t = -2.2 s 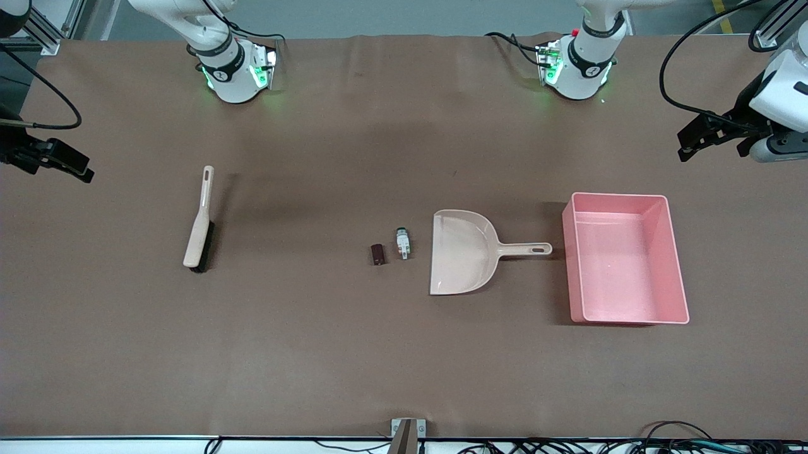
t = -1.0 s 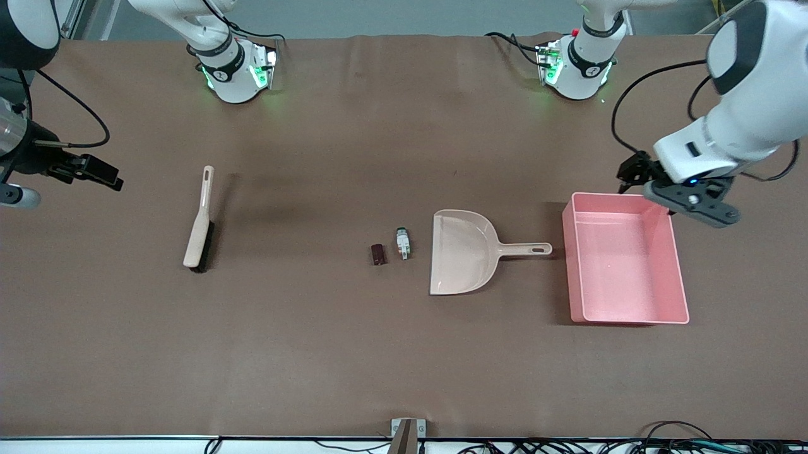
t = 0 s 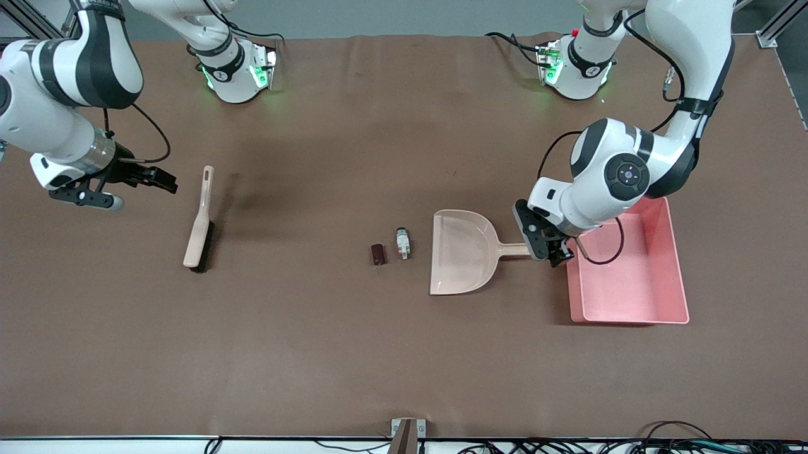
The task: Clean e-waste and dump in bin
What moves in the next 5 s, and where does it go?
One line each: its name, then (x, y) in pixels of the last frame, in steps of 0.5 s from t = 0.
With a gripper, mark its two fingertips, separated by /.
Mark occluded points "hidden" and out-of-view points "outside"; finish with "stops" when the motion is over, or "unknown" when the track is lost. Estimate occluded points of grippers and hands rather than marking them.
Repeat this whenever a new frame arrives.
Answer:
beige hand brush: (201, 227) (201, 227) (201, 227) (201, 227) (201, 227) (201, 227) (200, 227) (206, 229) (243, 234) (312, 238) (351, 236)
robot's left gripper: (529, 225)/(543, 257) (524, 231)/(530, 263) (509, 236)/(514, 266) (506, 240)/(509, 268) (504, 245)/(506, 262) stops
robot's right gripper: (136, 184)/(172, 190) (154, 193)/(188, 198) (187, 200)/(217, 204) (194, 199)/(219, 202) (191, 197)/(210, 199) (194, 198)/(212, 199) (203, 199)/(211, 200) (202, 200)/(210, 201) (246, 205)/(255, 207) (326, 206)/(334, 209) (358, 210)/(366, 212)

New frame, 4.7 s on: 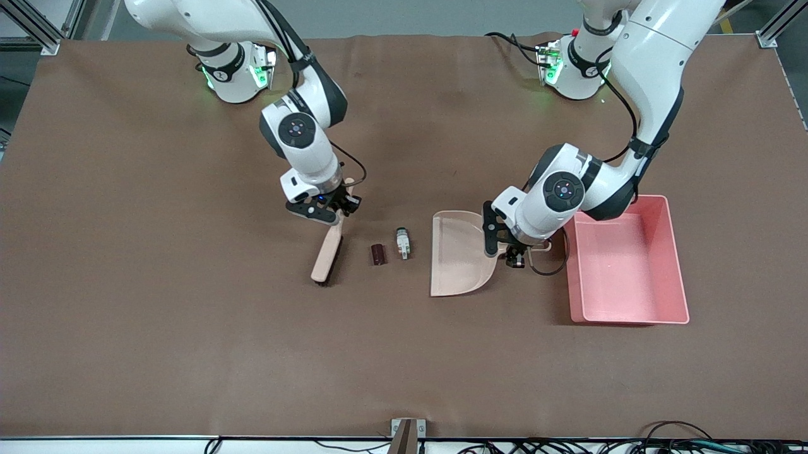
beige hand brush: (332, 240) (361, 234) (381, 224) (395, 217) (401, 219) (413, 222) (425, 223) (432, 221) (408, 234) (400, 243) (399, 242)
dark brown capacitor: (377, 255) (378, 255) (388, 253) (397, 252) (403, 254) (409, 256) (410, 256) (410, 256) hidden (410, 256) (412, 255)
grey push-button switch: (403, 243) (403, 243) (404, 243) (406, 243) (411, 245) (420, 248) stops
robot's right gripper: (338, 211)/(347, 213) (365, 204)/(374, 206) (381, 193)/(389, 194) (401, 189)/(410, 190) (405, 190)/(414, 192) (419, 194)/(428, 196) (431, 192)/(440, 194) (441, 185)/(450, 188) (408, 198)/(418, 199) (390, 209)/(400, 208) (384, 206)/(393, 205)

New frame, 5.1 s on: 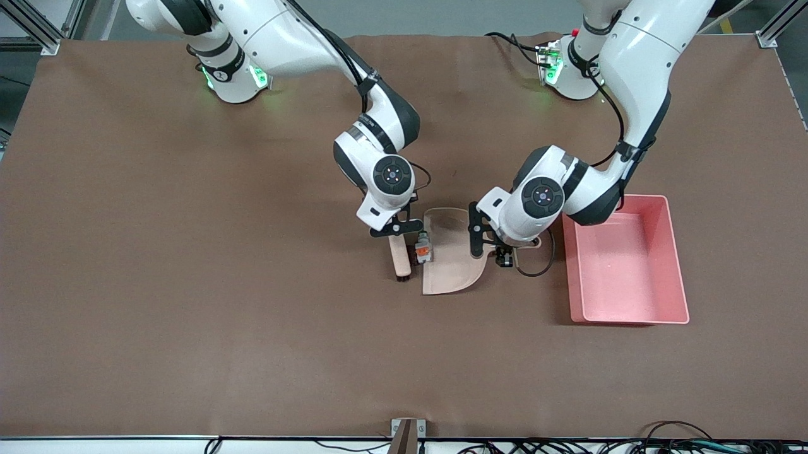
beige hand brush: (399, 241) (415, 231) (436, 211) (434, 206) (373, 213) (221, 251) (176, 235) (179, 228) (183, 222) stops
beige dustpan: (462, 250) (462, 250) (463, 250) (463, 252) (458, 259) (453, 260) (448, 266) (498, 275) (549, 285) (597, 286) (641, 277)
dark brown capacitor: (413, 255) (427, 250) (451, 234) (453, 232) (434, 236) (433, 237) (438, 243) (485, 249) (532, 255) (577, 255) (620, 246)
grey push-button switch: (423, 247) (436, 243) (463, 236) (467, 239) (462, 246) (458, 247) (452, 253) (501, 260) (551, 266) (598, 266) (641, 258)
robot's left gripper: (494, 242)/(495, 254) (495, 243)/(495, 255) (495, 243)/(496, 255) (498, 245)/(499, 257) (490, 253)/(491, 265) (489, 255)/(490, 268) (484, 260)/(485, 273) (519, 269)/(522, 283) (574, 277)/(579, 291) (652, 268)/(657, 283) (697, 260)/(703, 275)
robot's right gripper: (385, 205)/(394, 203) (397, 197)/(407, 195) (428, 172)/(437, 170) (428, 163)/(438, 161) (377, 180)/(388, 181) (235, 216)/(245, 220) (181, 204)/(191, 205) (178, 187)/(186, 188) (187, 189)/(195, 190) (188, 189)/(198, 190) (179, 187)/(202, 189)

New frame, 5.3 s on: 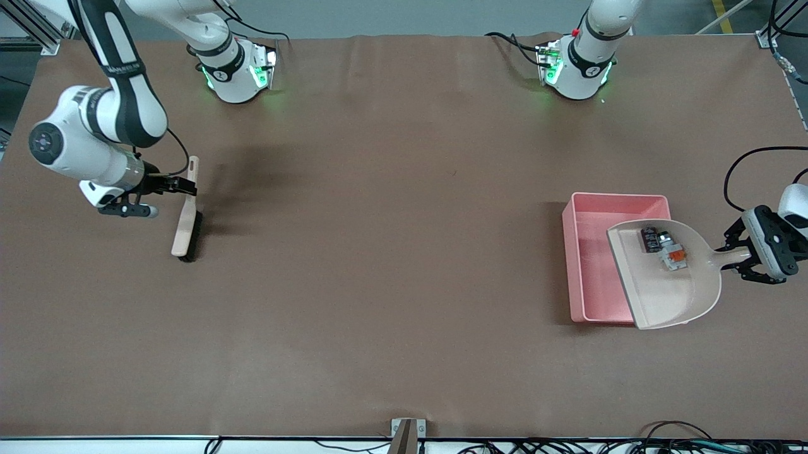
beige dustpan: (672, 271) (674, 271) (677, 270) (679, 270) (676, 272) (672, 275) (630, 272) (551, 264) (485, 254) (475, 248) (474, 252)
dark brown capacitor: (650, 240) (631, 243) (612, 247) (593, 251) (590, 252) stops
grey push-button switch: (672, 252) (672, 253) (673, 253) (671, 254) (638, 258) (605, 262) (590, 264) stops
robot's left gripper: (715, 255)/(721, 269) (737, 251)/(743, 266) (743, 251)/(748, 265) (730, 259)/(734, 273) (744, 257)/(748, 272) (752, 258)/(757, 273) (666, 256)/(671, 271) (563, 250)/(568, 264) (521, 241)/(523, 253) (507, 238)/(509, 251) (507, 243)/(509, 255)
robot's right gripper: (163, 191)/(194, 192) (124, 190)/(158, 191) (84, 195)/(121, 196) (34, 170)/(79, 169) (41, 158)/(89, 160) (12, 148)/(66, 154) (4, 152)/(58, 158) (24, 149)/(77, 154) (29, 152)/(82, 157) (43, 164)/(94, 166) (52, 161)/(104, 162)

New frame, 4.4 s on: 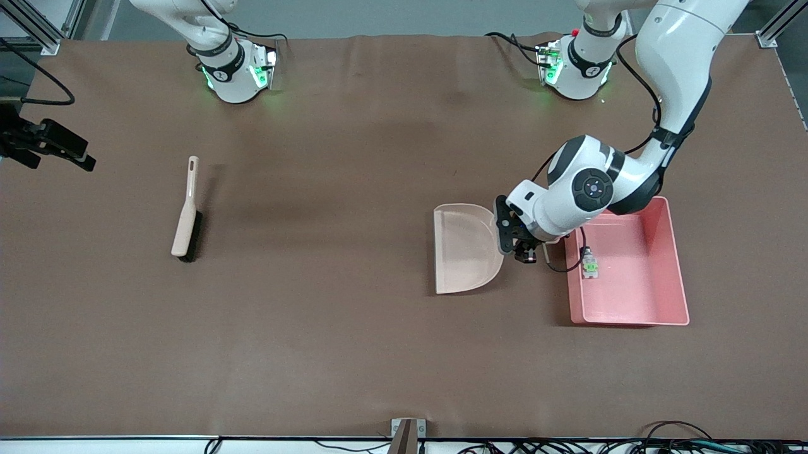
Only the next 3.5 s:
robot's left gripper: (509, 238)/(511, 250) (507, 243)/(509, 255) (505, 243)/(506, 255) (509, 242)/(514, 267) (536, 241)/(559, 274) (597, 235)/(640, 256) (633, 210)/(684, 214) (675, 167)/(727, 166)
robot's right gripper: (41, 164)/(92, 167) (56, 162)/(108, 163) (27, 153)/(79, 157) (19, 153)/(74, 155) (3, 152)/(59, 153) stops

